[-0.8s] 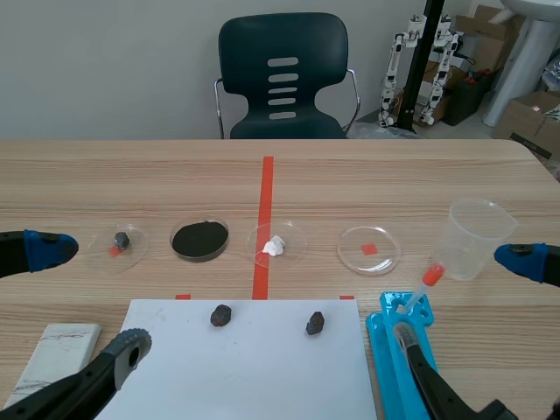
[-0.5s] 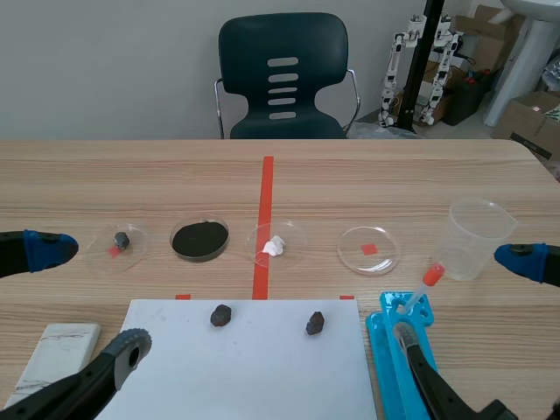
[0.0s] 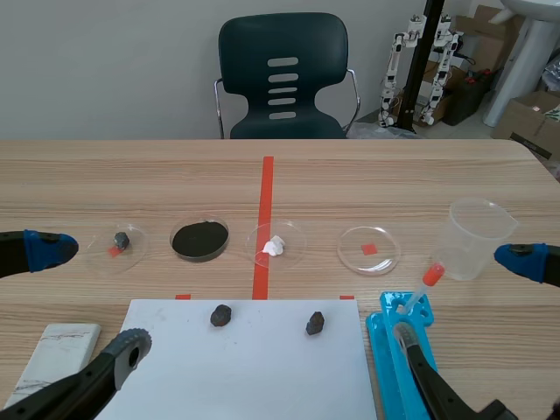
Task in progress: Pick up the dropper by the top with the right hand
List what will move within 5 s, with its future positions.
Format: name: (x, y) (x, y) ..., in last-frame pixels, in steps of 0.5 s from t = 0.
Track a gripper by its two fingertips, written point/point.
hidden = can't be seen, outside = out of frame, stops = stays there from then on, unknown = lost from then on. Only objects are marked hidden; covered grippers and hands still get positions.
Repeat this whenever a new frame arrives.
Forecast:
right gripper: (496, 254)/(400, 327) (495, 251)/(404, 317) (495, 249)/(408, 307) (489, 247)/(408, 298) (461, 248)/(389, 298) (454, 251)/(389, 298) (452, 254)/(394, 297) (449, 256)/(399, 294) (444, 256)/(404, 288) (435, 261)/(411, 282) (429, 265)/(416, 278)

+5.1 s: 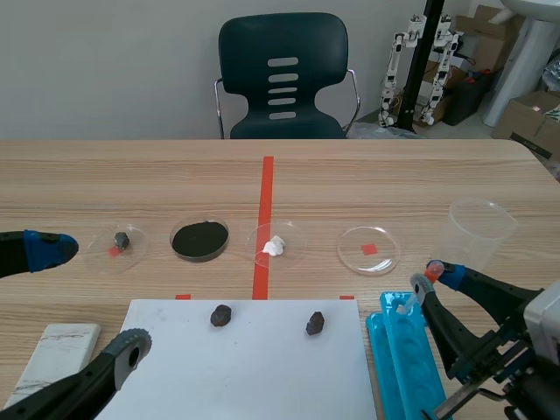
clear plastic dropper with red bulb: (420, 290) (419, 290) (419, 288) (421, 284) (434, 275) (446, 266) (457, 261) (458, 271) (460, 281) stops
right gripper: (429, 266)/(417, 277) (426, 267)/(418, 276) (426, 265)/(419, 273) (429, 261)/(422, 268) (445, 245)/(434, 253) (460, 229)/(447, 238) (473, 218)/(457, 227) (477, 227)/(460, 236) (481, 236)/(463, 244) stops

